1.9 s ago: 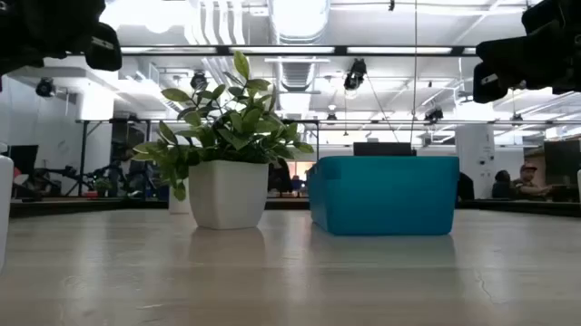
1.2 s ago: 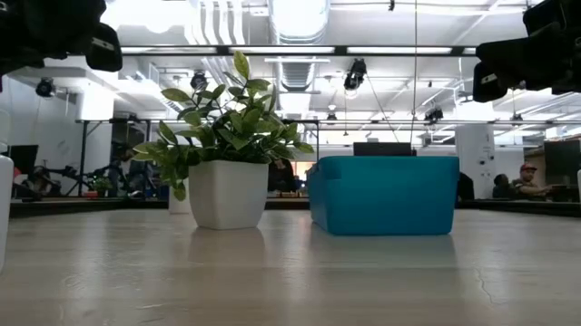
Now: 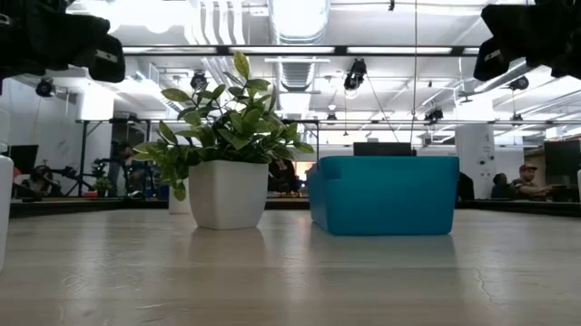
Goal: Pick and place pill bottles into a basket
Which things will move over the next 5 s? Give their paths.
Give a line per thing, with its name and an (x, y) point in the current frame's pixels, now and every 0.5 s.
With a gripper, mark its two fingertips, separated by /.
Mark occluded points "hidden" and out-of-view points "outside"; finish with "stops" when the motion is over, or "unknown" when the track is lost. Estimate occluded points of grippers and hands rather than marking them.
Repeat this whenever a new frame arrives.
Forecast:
robot's left gripper: (107, 30)/(107, 30) (131, 54)/(131, 54) (132, 55)/(132, 55) stops
robot's right gripper: (485, 8)/(485, 8) outside outside outside outside outside outside outside outside outside outside

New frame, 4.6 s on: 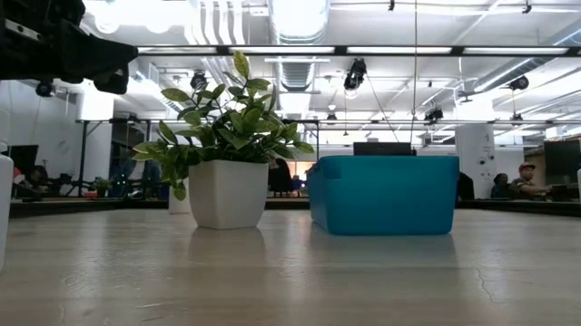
robot's right gripper: outside outside outside outside outside outside/(575, 64) outside/(572, 79) outside/(562, 82) outside/(565, 128) outside/(567, 165) outside/(571, 171)

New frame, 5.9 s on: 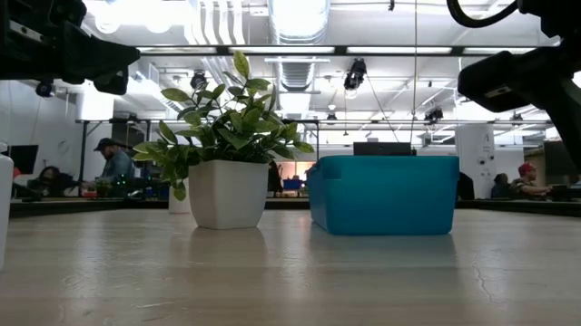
white pill bottle: hidden hidden hidden hidden hidden hidden hidden (536, 120) (470, 85) (395, 90) (376, 129)
robot's right gripper: outside outside outside outside outside outside outside outside/(530, 152) (482, 40)/(445, 51) (404, 82)/(385, 86) (382, 112)/(368, 115)

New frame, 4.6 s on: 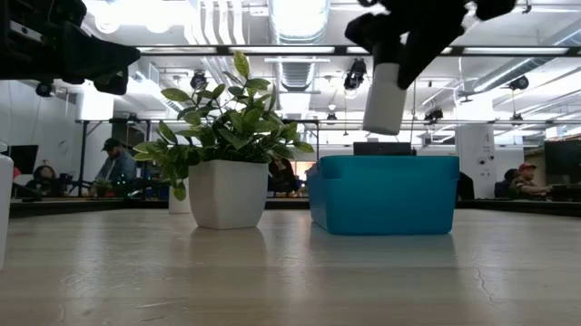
white pill bottle: (385, 100) (374, 136) (393, 168) (391, 171) (397, 175) hidden hidden hidden hidden hidden hidden
robot's right gripper: (396, 89)/(378, 92) (383, 120)/(369, 123) (406, 153)/(391, 155) (403, 156)/(387, 159) (410, 160)/(392, 163) (414, 159)/(390, 163) (411, 142)/(388, 147) (431, 109)/(406, 121) (429, 101)/(405, 112) (398, 116)/(389, 121) (380, 136)/(388, 139)

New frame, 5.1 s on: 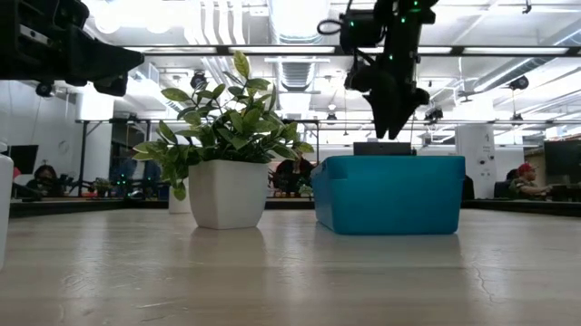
robot's left gripper: (141, 63)/(141, 63) (141, 63)/(141, 63) (141, 63)/(141, 63) (141, 63)/(141, 63) (142, 56)/(142, 56) (143, 36)/(143, 36) stops
robot's right gripper: (380, 139)/(390, 140) (401, 146)/(417, 147) (413, 148)/(431, 148) (421, 149)/(439, 149) (406, 150)/(423, 151) (409, 150)/(421, 151) (423, 154)/(434, 155) (426, 168)/(435, 168) (423, 179)/(432, 179) (417, 176)/(425, 177) (418, 176)/(426, 176)

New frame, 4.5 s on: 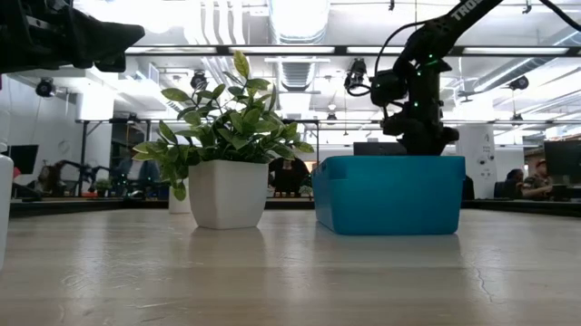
robot's right gripper: (417, 176)/(425, 177) (418, 176)/(426, 176) (420, 178)/(429, 179) (417, 177)/(430, 179) (412, 172)/(424, 175) (415, 175)/(427, 177) (420, 180)/(432, 182) (422, 192)/(431, 192) (416, 185)/(423, 186) (400, 158)/(405, 161) (383, 128)/(385, 133)

